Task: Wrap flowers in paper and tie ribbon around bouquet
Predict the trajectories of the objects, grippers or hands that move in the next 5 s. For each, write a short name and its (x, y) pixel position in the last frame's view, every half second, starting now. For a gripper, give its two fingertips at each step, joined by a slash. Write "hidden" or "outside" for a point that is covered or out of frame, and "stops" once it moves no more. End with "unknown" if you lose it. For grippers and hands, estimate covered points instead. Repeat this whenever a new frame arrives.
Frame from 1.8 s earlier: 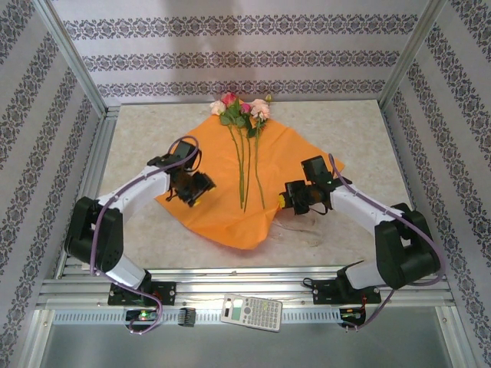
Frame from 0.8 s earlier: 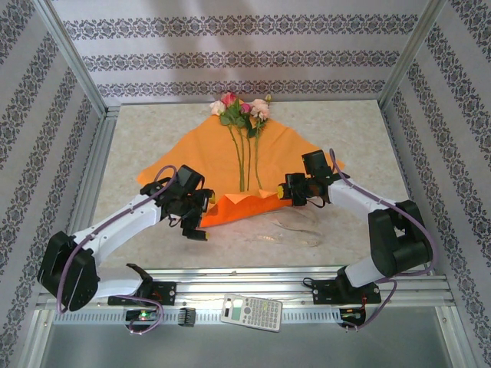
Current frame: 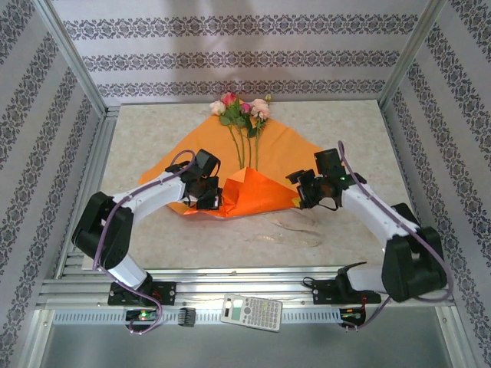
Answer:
robot's left gripper: (221, 201)/(221, 201) (219, 198)/(219, 198) (218, 199)/(218, 199) (217, 196)/(217, 195) (208, 199)/(212, 186) (190, 224)/(195, 205) (208, 219)/(210, 203) (209, 209)/(209, 209) stops
robot's right gripper: (287, 184)/(293, 199) (259, 207)/(267, 220) (249, 205)/(254, 219) (251, 205)/(253, 213) (252, 208)/(252, 208) (250, 205)/(250, 205) (250, 205)/(250, 205) (251, 203)/(251, 203) (241, 197)/(243, 213) (226, 205)/(227, 212) (231, 201)/(234, 213)

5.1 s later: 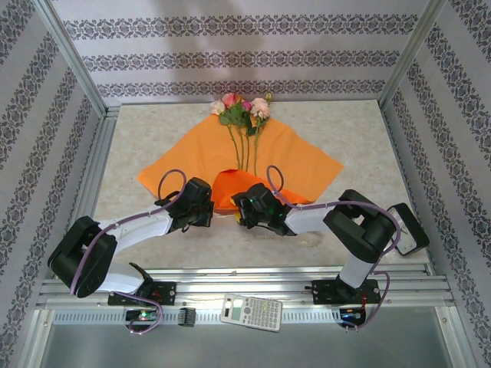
robot's left gripper: (212, 208)/(212, 208) (211, 205)/(211, 205) (210, 208)/(210, 208) (208, 209)/(208, 209) (201, 217)/(207, 205) (200, 220)/(203, 210) (198, 219)/(199, 217) (198, 219)/(200, 212) (194, 219)/(196, 213) (193, 224)/(196, 214) (191, 226)/(192, 222)
robot's right gripper: (233, 201)/(235, 212) (239, 200)/(241, 208) (246, 204)/(246, 205) (257, 203)/(258, 206) (260, 202)/(260, 202) (261, 203)/(261, 203) (273, 197)/(275, 206) (285, 203)/(285, 203) (286, 204)/(287, 206) (286, 202)/(291, 213) (236, 202)/(239, 205)

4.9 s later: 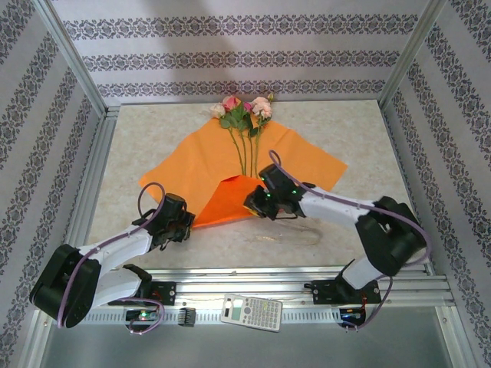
orange wrapping paper: (237, 173) (237, 173) (244, 170) (255, 168) (260, 167) (262, 167) (264, 167) (267, 169) stops
robot's left gripper: (191, 226)/(193, 220) (191, 222)/(191, 222) (202, 205)/(202, 205) (221, 198)/(221, 198) (220, 199)/(220, 199) (223, 200)/(224, 200) (233, 201)/(233, 201) (239, 203)/(239, 203) (243, 202)/(243, 202) (236, 200)/(248, 201) (236, 205)/(243, 202)
robot's right gripper: (246, 206)/(250, 210) (232, 215)/(233, 216) (232, 215)/(233, 216) (231, 214)/(233, 216) (233, 212)/(233, 212) (229, 221)/(229, 221) (236, 205)/(243, 211) (245, 175)/(255, 185) (248, 182)/(248, 182) (262, 181)/(262, 181) (268, 188)/(268, 188)

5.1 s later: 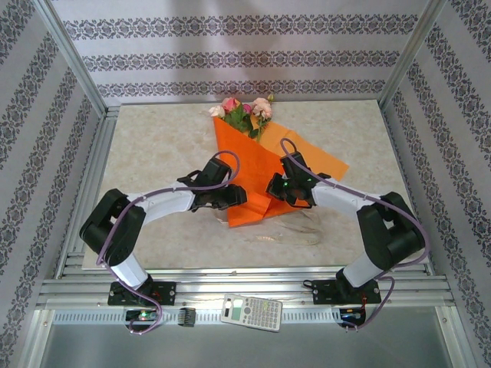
robot's left gripper: (237, 202)/(245, 200) (231, 204)/(241, 201) (224, 199)/(233, 194) (228, 200)/(237, 194) (227, 202)/(235, 196) (229, 200)/(235, 195) (229, 200)/(236, 195) (236, 202)/(240, 199) (237, 204)/(239, 203) (239, 200)/(239, 200) (240, 200)/(240, 200)
robot's right gripper: (269, 191)/(269, 191) (273, 195)/(273, 195) (275, 197)/(275, 197) (274, 198)/(275, 198) (273, 193)/(273, 193) (272, 188)/(272, 188) (273, 187)/(274, 187) (274, 189)/(274, 189) (274, 189)/(274, 189) (276, 179)/(288, 190) (255, 215)/(264, 231)

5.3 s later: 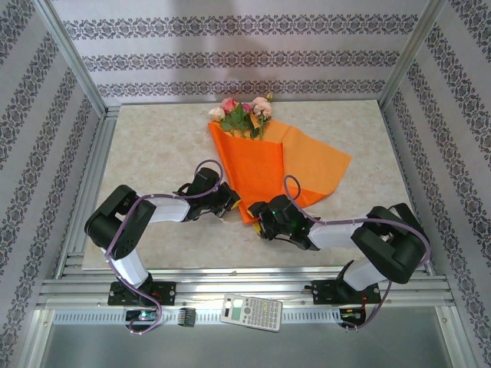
robot's left gripper: (240, 200)/(240, 200) (240, 200)/(240, 200) (240, 200)/(240, 200) (239, 200)/(240, 200) (237, 209)/(243, 200) (243, 203)/(243, 202) (239, 189)/(242, 185) (234, 187)/(236, 183) (232, 178)/(233, 175) (230, 168)/(231, 166) (227, 161)/(228, 160)
robot's right gripper: (249, 211)/(253, 223) (249, 210)/(251, 217) (248, 209)/(249, 215) (249, 211)/(249, 211) (249, 213)/(249, 213) (248, 212)/(248, 212) stops

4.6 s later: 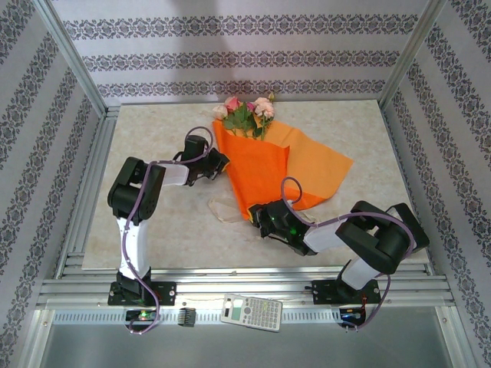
robot's left gripper: (228, 163)/(228, 162) (225, 156)/(225, 156) (225, 149)/(225, 149) (216, 140)/(216, 140) (213, 130)/(213, 130) (210, 131)/(214, 122) (224, 184)/(232, 173) (233, 210)/(239, 201) (240, 211)/(240, 211) (240, 210)/(242, 208) (241, 221)/(245, 216)

